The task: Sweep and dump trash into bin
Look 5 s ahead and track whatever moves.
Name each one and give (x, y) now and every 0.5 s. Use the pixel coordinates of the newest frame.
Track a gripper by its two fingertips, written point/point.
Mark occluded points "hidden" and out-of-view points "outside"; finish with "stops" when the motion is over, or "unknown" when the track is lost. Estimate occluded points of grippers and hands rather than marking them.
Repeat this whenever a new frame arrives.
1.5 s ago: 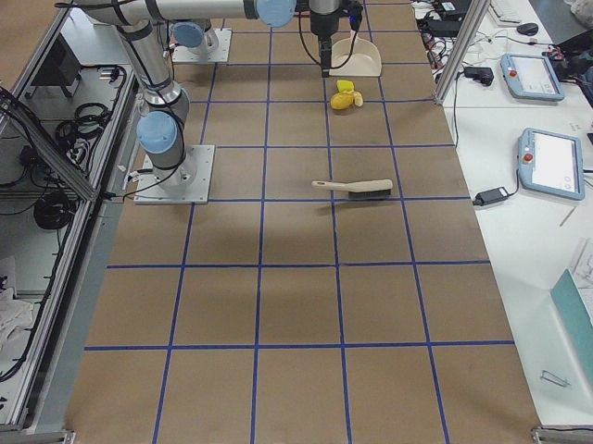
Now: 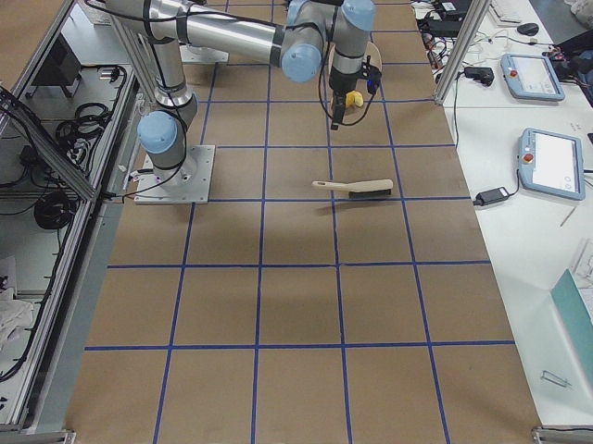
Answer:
beige hand brush with black bristles: (359, 188) (359, 188) (359, 188) (359, 188) (359, 188) (359, 183) (359, 165) (353, 145) (343, 125) (337, 114) (334, 107)
robot's left gripper: outside (363, 3)/(346, 10) (370, 18)/(351, 21) (373, 24)/(354, 27) (372, 29)/(352, 30) (364, 36)/(345, 36) (359, 40)/(341, 39) (358, 44)/(341, 43) (357, 45)/(343, 44) (351, 46)/(349, 46) (352, 47)/(350, 47)
robot's right gripper: (334, 112)/(333, 131) (335, 159)/(337, 179) (329, 172)/(334, 193) (320, 179)/(325, 200) (321, 186)/(324, 197) (324, 187)/(326, 193) (325, 165)/(326, 171) (317, 137)/(317, 142) (306, 111)/(305, 115) (300, 98)/(298, 102) (301, 90)/(299, 93)

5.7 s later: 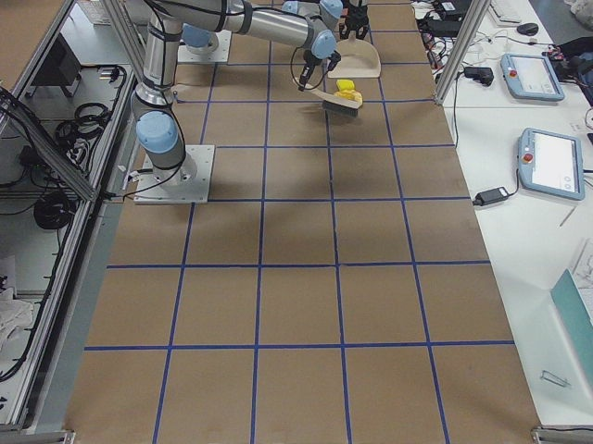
beige hand brush with black bristles: (335, 102) (338, 97) (340, 93) (342, 87) (344, 81) (346, 74) (347, 67) (345, 65) (343, 65) (342, 66) (347, 69)
yellow sponge: (346, 85) (348, 80) (350, 75) (348, 70) (348, 66) (348, 60) (349, 55) stops
yellow-orange potato-like lump: (344, 96) (343, 91) (343, 85) (345, 80) (347, 74) (348, 68) (349, 62) stops
small tan bread piece: (358, 97) (357, 93) (357, 88) (359, 81) (361, 75) (363, 68) (365, 62) stops
robot's right gripper: (303, 87)/(301, 91) (304, 86)/(302, 89) (311, 81)/(309, 84) (312, 78)/(311, 82) (312, 74)/(311, 78) (317, 68)/(316, 73) (316, 60)/(316, 65) (312, 53)/(311, 58) (312, 55)/(311, 59) (310, 59)/(309, 64) (313, 60)/(312, 64)

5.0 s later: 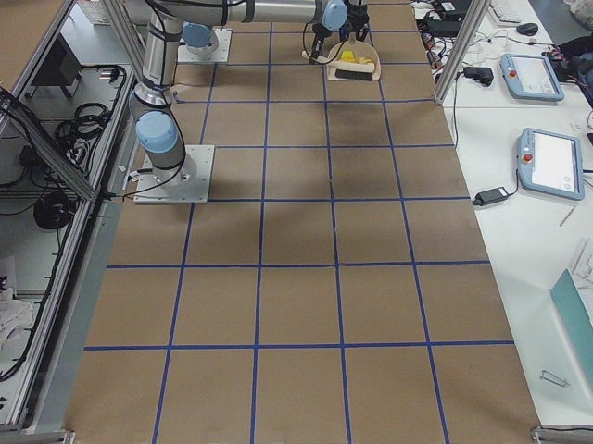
beige hand brush with black bristles: (347, 69) (351, 99) (355, 128) (358, 147) (360, 167) (362, 182) (360, 186) stops
beige dustpan: (354, 58) (357, 51) (359, 44) hidden hidden hidden hidden hidden hidden hidden hidden
small tan bread piece: (365, 63) (369, 56) (372, 50) hidden hidden hidden hidden hidden hidden hidden hidden
robot's left gripper: (352, 51)/(350, 51) (352, 48)/(350, 48) (353, 37)/(352, 37) (352, 12)/(350, 13) outside outside outside outside outside outside outside
robot's right gripper: (313, 60)/(312, 64) (313, 88)/(312, 93) (315, 120)/(315, 126) (317, 154)/(317, 161) (325, 173)/(325, 180) (324, 178)/(325, 184) (322, 183)/(322, 189) stops

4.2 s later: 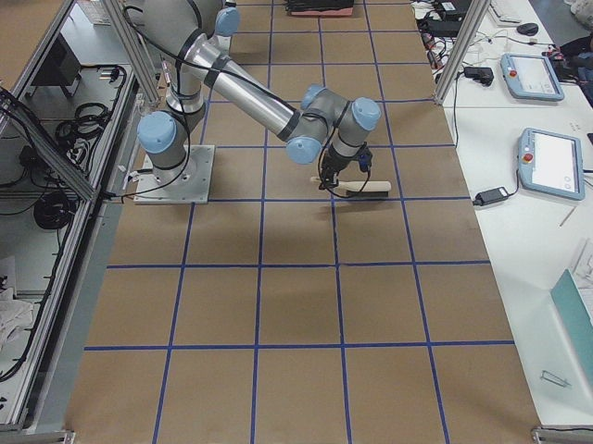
beige dustpan: hidden hidden hidden hidden hidden hidden hidden hidden (357, 27) (355, 39) (355, 47)
robot's left gripper: outside outside outside outside outside outside outside outside (356, 18)/(354, 18) (355, 35)/(354, 34) (353, 38)/(351, 37)
robot's right gripper: (320, 183)/(321, 189) (320, 183)/(321, 189) (319, 184)/(320, 190) (319, 184)/(320, 191) (319, 184)/(319, 192) (319, 184)/(320, 192) (320, 181)/(321, 194) (322, 180)/(323, 194) (335, 165)/(338, 183) (331, 134)/(333, 155) (326, 91)/(326, 111)

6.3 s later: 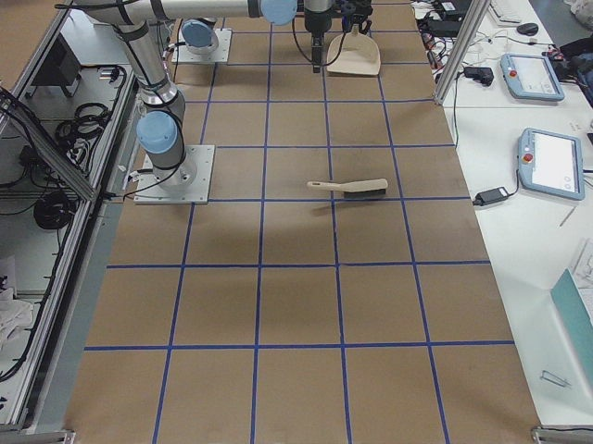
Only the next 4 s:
robot's left gripper: (354, 43)/(352, 43) (352, 46)/(350, 45) (358, 47)/(346, 46) (364, 38)/(345, 36) (361, 12)/(342, 12) outside outside outside outside

